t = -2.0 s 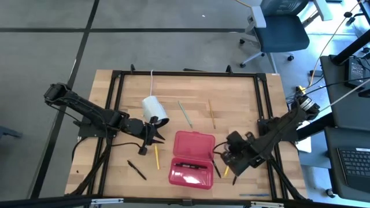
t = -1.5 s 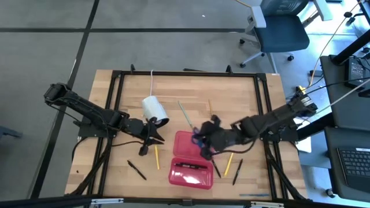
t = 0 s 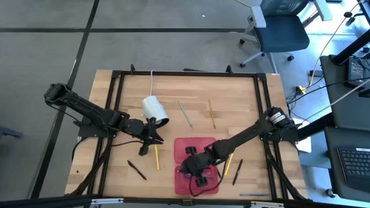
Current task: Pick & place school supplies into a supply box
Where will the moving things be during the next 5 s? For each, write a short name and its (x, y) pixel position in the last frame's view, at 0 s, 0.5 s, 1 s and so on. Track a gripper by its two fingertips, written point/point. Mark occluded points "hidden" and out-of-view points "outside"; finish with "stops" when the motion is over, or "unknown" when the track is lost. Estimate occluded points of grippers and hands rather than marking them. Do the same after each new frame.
robot's left gripper: (164, 141)/(163, 143) (164, 141)/(163, 143) (165, 137)/(164, 139) (165, 137)/(164, 139) (165, 137)/(165, 139) (165, 137)/(165, 139) (165, 137)/(165, 139) (165, 137)/(165, 139) (166, 142)/(166, 144) (167, 145)/(165, 151) (165, 151)/(162, 156)
robot's right gripper: (186, 173)/(186, 172) (188, 174)/(188, 174) (191, 171)/(191, 170) (192, 172)/(190, 169) (200, 174)/(198, 170) (216, 165)/(213, 160) (222, 161)/(219, 156) (232, 157)/(229, 152) stops

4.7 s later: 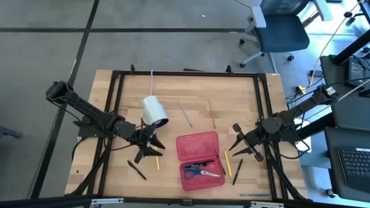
robot's left gripper: (166, 149)/(163, 155) (161, 158)/(158, 164) (155, 168)/(153, 173) (139, 172)/(138, 175) (140, 170)/(139, 174) (142, 168)/(141, 173) (144, 168)/(144, 177) (138, 167)/(137, 175) (138, 165)/(136, 172) (138, 167)/(137, 169) (138, 167)/(138, 168)

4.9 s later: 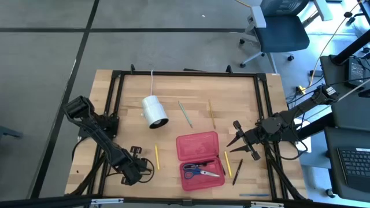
black pen: (138, 169) (138, 169) (138, 169) (138, 169) (139, 170) (147, 172) (168, 169) (190, 166) (196, 169) (197, 173) (197, 175)
robot's left gripper: (138, 167)/(138, 168) (139, 167)/(138, 168) (139, 168)/(139, 169) (140, 167)/(139, 168) (140, 167)/(140, 168) (146, 171)/(146, 171) (169, 170)/(169, 171) (195, 166)/(195, 167) (194, 169)/(195, 170) (196, 175)/(196, 176) (196, 175)/(196, 175)

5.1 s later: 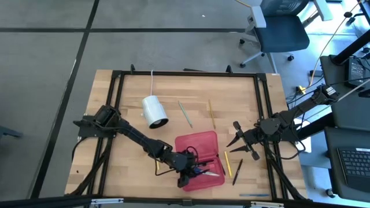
black pen: (197, 175) (198, 175) (199, 177) (201, 181) (202, 184) stops
robot's left gripper: (196, 175)/(196, 175) (197, 173)/(197, 175) (197, 172)/(197, 175) (197, 174)/(196, 177) (175, 154)/(175, 159) (166, 156)/(165, 160) (165, 147)/(164, 151) stops
robot's right gripper: (229, 152)/(227, 147) (229, 152)/(227, 147) (229, 152)/(227, 147) (229, 152)/(227, 147) (229, 152)/(227, 147) (229, 146)/(228, 144) (230, 141)/(230, 139) (231, 141)/(233, 139) (233, 152)/(236, 151) (244, 171)/(247, 170) (243, 173)/(246, 171)

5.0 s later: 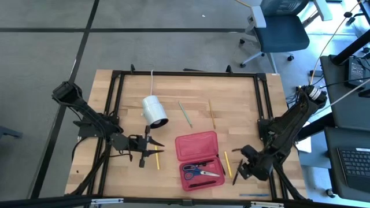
slim black pen: (238, 172) (238, 172) (238, 172) (238, 172) (238, 171) (240, 168) (242, 166) (224, 168) (214, 168) (206, 167) (204, 167)
robot's right gripper: (243, 173)/(246, 171) (237, 168)/(237, 164) (241, 171)/(239, 166) (242, 171)/(239, 167) (241, 169)/(241, 168) (244, 168)/(243, 167) (246, 166)/(246, 165) (228, 168)/(228, 167) (205, 170)/(205, 168) stops

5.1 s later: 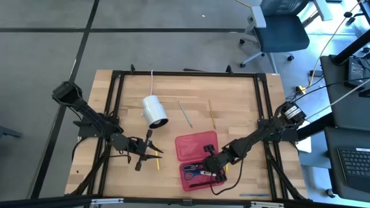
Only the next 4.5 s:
robot's left gripper: (164, 154)/(162, 157) (164, 153)/(162, 157) (164, 153)/(163, 157) (165, 143)/(165, 146) (165, 141)/(165, 144) (165, 137)/(165, 145) (169, 139)/(171, 147) (163, 148)/(168, 152) (151, 148)/(158, 150) (152, 149)/(159, 151)
robot's right gripper: (206, 170)/(205, 168) (206, 171)/(204, 166) (222, 170)/(220, 165) (231, 155)/(229, 150) (230, 151)/(228, 146) stops

